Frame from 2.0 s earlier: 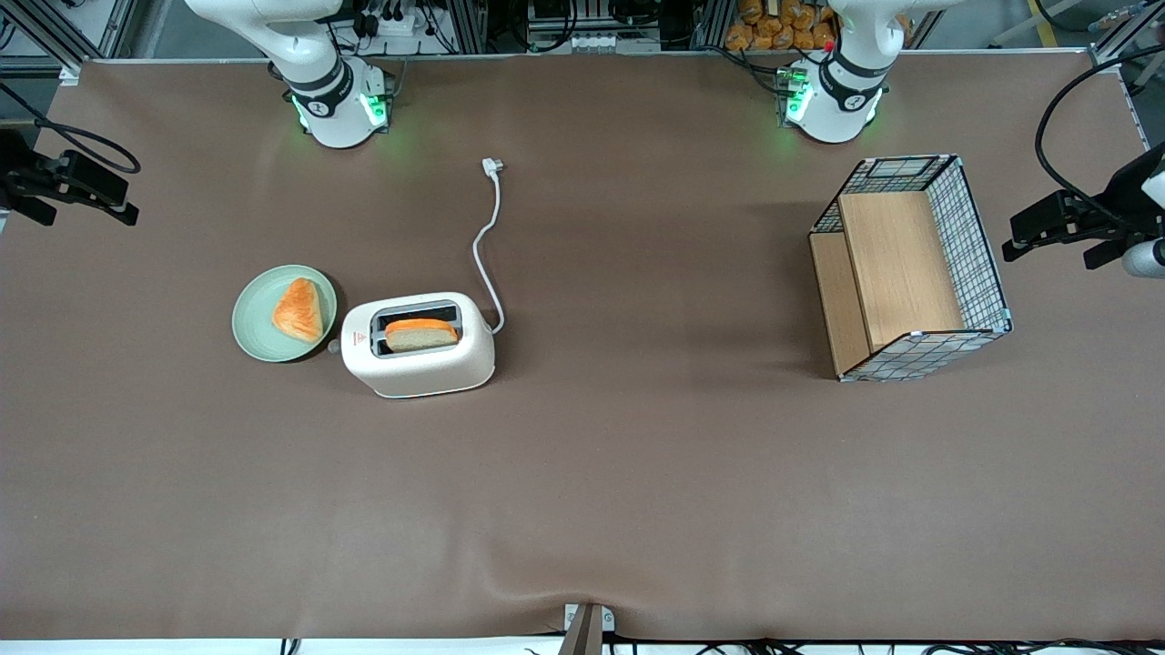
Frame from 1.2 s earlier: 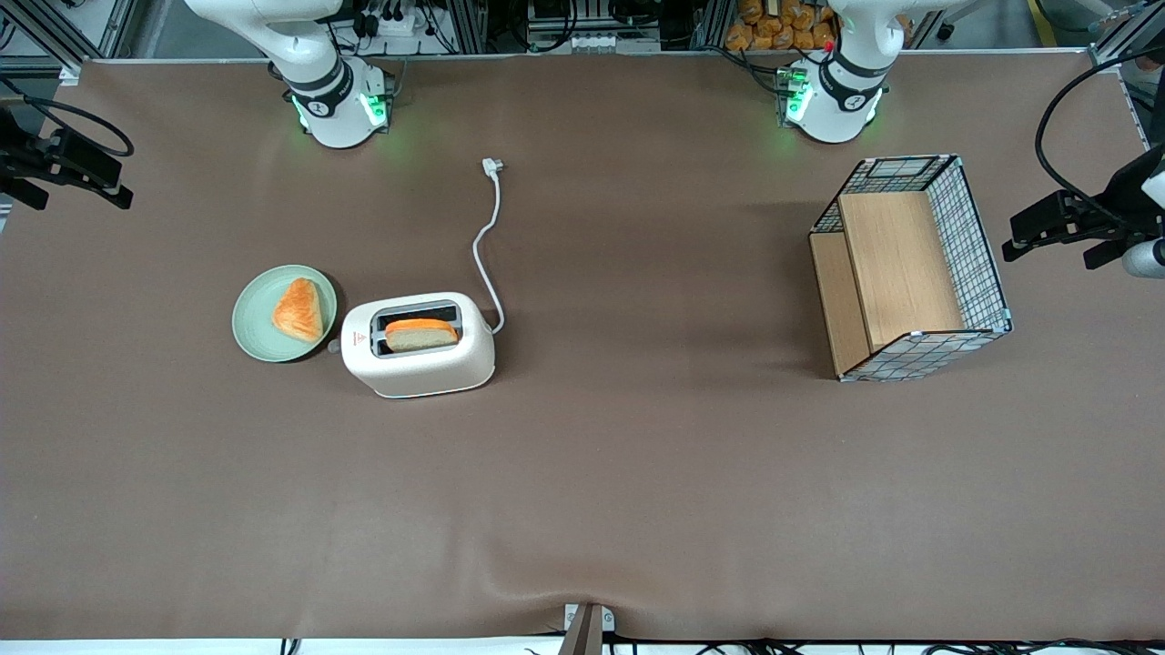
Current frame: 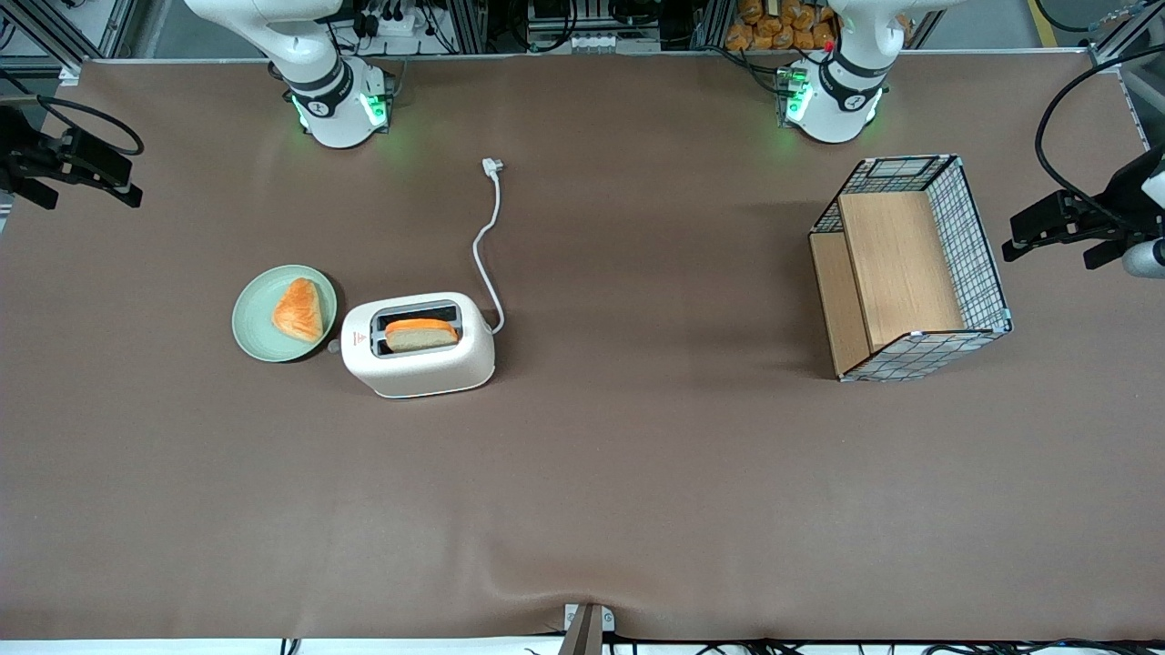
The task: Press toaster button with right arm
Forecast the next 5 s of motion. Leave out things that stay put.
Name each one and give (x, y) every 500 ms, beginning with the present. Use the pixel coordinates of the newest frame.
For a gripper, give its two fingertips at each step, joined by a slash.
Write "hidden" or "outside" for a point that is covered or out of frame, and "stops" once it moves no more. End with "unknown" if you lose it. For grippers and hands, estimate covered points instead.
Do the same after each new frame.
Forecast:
gripper: (61, 203)/(138, 200) (60, 203)/(138, 200) (63, 204)/(140, 201) (114, 212)/(165, 207) (185, 224)/(186, 224) (216, 246)/(217, 246) (250, 271)/(251, 271) (282, 289)/(283, 289) (296, 300)/(297, 300) (312, 318)/(312, 318) (314, 328)/(314, 328)

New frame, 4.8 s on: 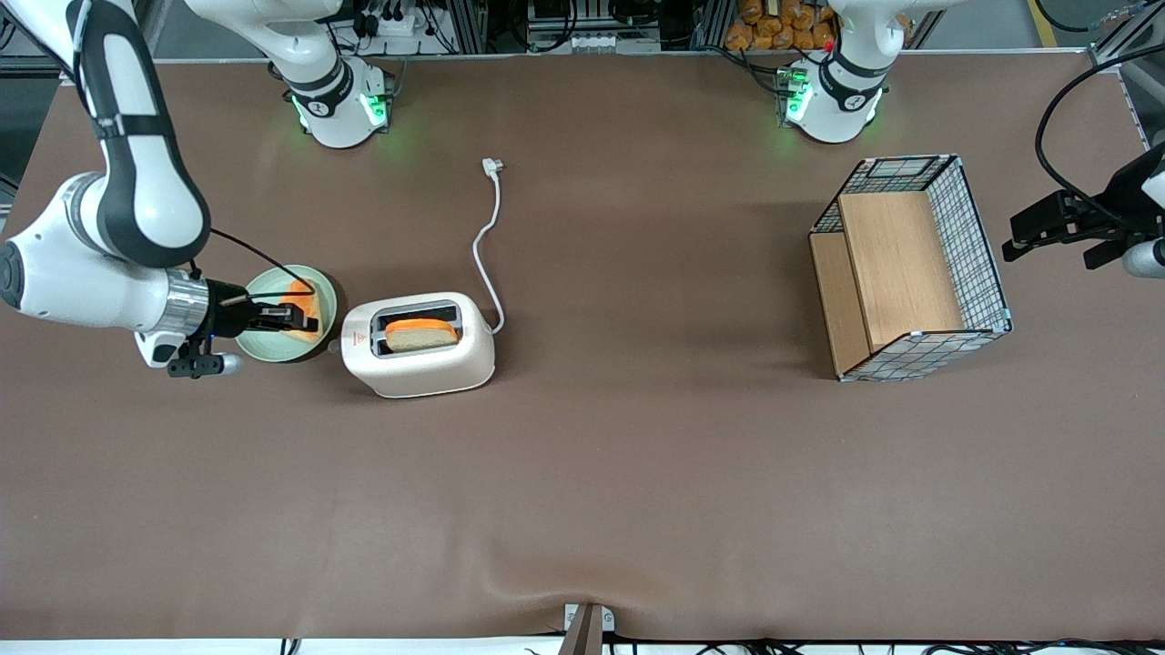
gripper: (317, 324)/(317, 324) (318, 333)/(318, 333) (331, 341)/(331, 341) (337, 341)/(337, 341) (339, 341)/(339, 341) (343, 345)/(343, 345) (345, 346)/(345, 346) (346, 347)/(347, 347) stops

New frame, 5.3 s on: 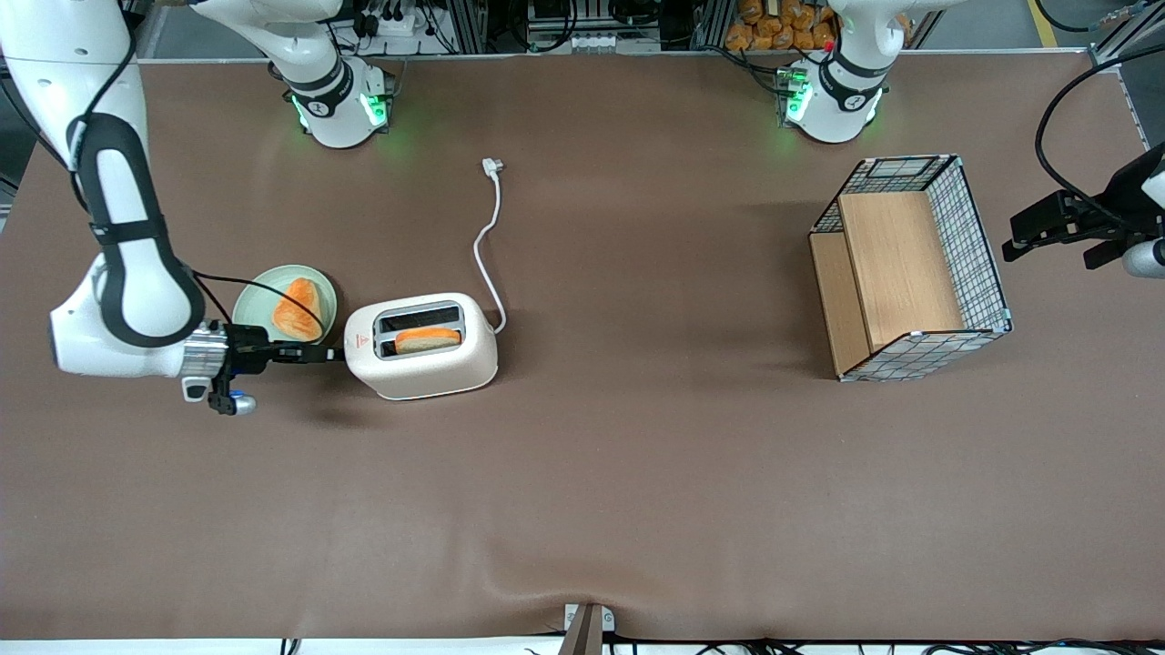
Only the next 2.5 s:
gripper: (341, 353)/(348, 354) (298, 348)/(306, 349) (217, 333)/(241, 331) (84, 281)/(145, 273) (7, 228)/(83, 222) (23, 216)/(100, 212)

